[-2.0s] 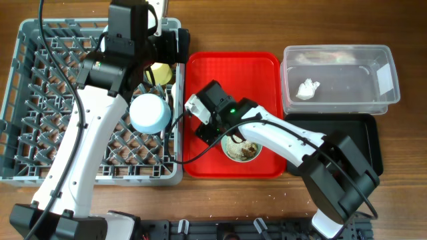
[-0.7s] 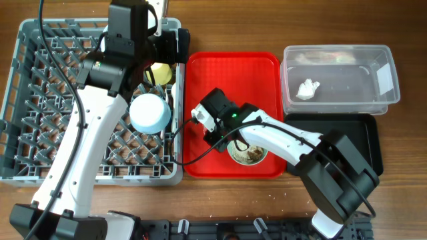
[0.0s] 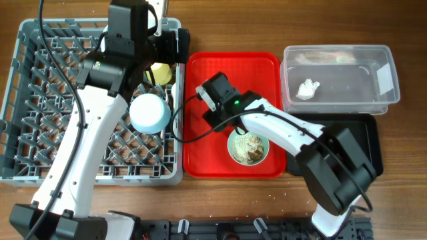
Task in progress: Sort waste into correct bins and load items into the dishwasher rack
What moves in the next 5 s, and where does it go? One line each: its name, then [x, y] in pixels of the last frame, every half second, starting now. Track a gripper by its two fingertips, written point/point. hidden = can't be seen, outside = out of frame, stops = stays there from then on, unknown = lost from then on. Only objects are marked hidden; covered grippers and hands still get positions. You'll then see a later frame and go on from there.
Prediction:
red snack wrapper: hidden [242, 113] [291, 95] [323, 83] stops
mint green bowl: [248, 145] [248, 145] [248, 145] [248, 145] [248, 145] hidden hidden hidden [250, 149] hidden [318, 135]
rice and food scraps: [248, 148] [248, 148] [248, 148] [248, 148] [248, 148] hidden hidden hidden hidden hidden [324, 143]
robot's right gripper: [211, 119]/[224, 106] [223, 111]/[242, 99] [247, 78]/[247, 78] [313, 70]/[347, 70] [311, 69]/[345, 69] [281, 90]/[289, 91] [223, 150]/[230, 149] [227, 149]/[233, 149] [240, 146]/[240, 146] [303, 118]/[304, 118] [328, 120]/[329, 120]

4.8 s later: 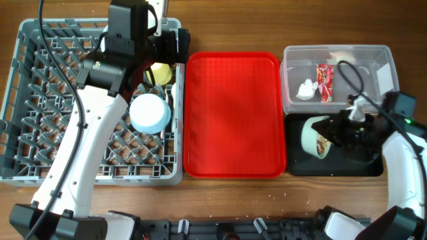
mint green bowl: [316, 137] [320, 133] [323, 130] [326, 126] [332, 114] [325, 79] [286, 88] [256, 102] [240, 112] stops
rice and food scraps: [323, 142] [326, 145] [329, 148] [331, 151] [332, 150] [332, 148] [333, 147] stops
robot's right gripper: [313, 125]/[313, 126] [341, 118]/[341, 118] [346, 117]/[346, 117] [338, 122]/[337, 122] [345, 114]/[344, 114] [329, 82]/[329, 82] [222, 108]/[223, 108] [229, 119]/[238, 117] [234, 105]/[270, 97] [292, 82]/[330, 82] [313, 116]/[349, 117]

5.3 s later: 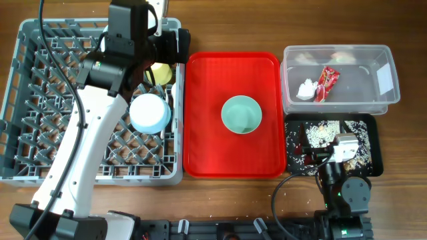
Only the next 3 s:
robot's left gripper: [150, 32]/[187, 37] [150, 32]/[187, 37] [96, 52]/[146, 58] [91, 117]/[134, 121] [106, 123]/[142, 124] [107, 127]/[142, 126] [104, 128]/[140, 125]

